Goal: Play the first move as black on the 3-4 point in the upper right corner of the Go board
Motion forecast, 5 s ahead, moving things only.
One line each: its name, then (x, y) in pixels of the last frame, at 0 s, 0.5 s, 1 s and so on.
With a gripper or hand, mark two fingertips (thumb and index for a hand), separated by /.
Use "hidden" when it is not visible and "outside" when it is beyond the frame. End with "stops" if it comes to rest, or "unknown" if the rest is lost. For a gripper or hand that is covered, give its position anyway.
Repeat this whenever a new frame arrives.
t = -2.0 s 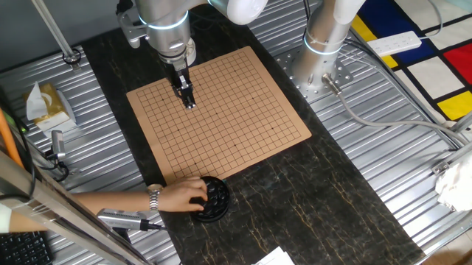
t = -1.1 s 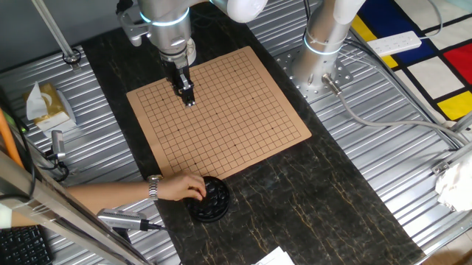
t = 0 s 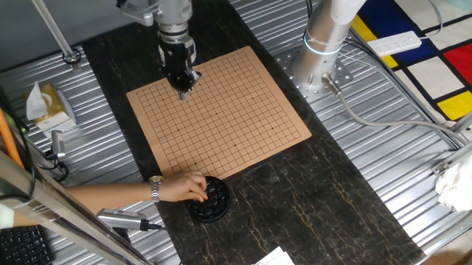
human hand: (203, 200)/(207, 199) (199, 188)/(205, 186) (178, 182)/(187, 177) (124, 211)/(131, 206) outside outside outside outside outside outside outside
gripper: (184, 99)/(184, 99) (184, 100)/(184, 100) (185, 99)/(185, 99) (184, 100)/(184, 100) (183, 108)/(183, 108) (183, 115)/(183, 115) (185, 118)/(185, 118) (207, 129)/(207, 129) (216, 144)/(216, 144) (215, 144)/(215, 144) (207, 151)/(207, 151)

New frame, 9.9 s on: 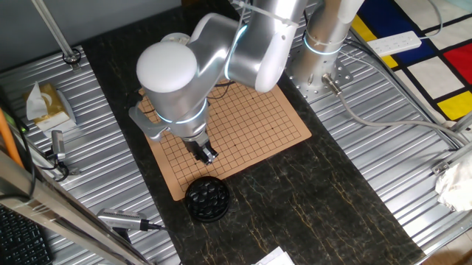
gripper: (205, 160)/(201, 155) (205, 160)/(201, 155) (204, 158)/(202, 156) (203, 156)/(203, 156) (206, 160)/(201, 156) (207, 167)/(203, 163) (203, 174)/(199, 170) (203, 175)/(199, 171) (205, 178)/(201, 173) (203, 177)/(201, 174) (202, 174)/(202, 174)

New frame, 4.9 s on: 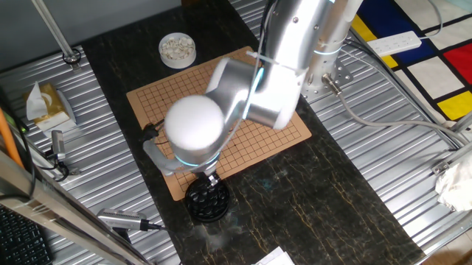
gripper: (202, 174)/(202, 174) (203, 173)/(203, 173) (204, 176)/(200, 172) (206, 185)/(198, 176) (209, 200)/(200, 190) (212, 203)/(203, 193) (212, 202)/(206, 196) (212, 200)/(207, 195) (214, 202)/(207, 193) (213, 199)/(209, 193) (213, 198)/(209, 193)

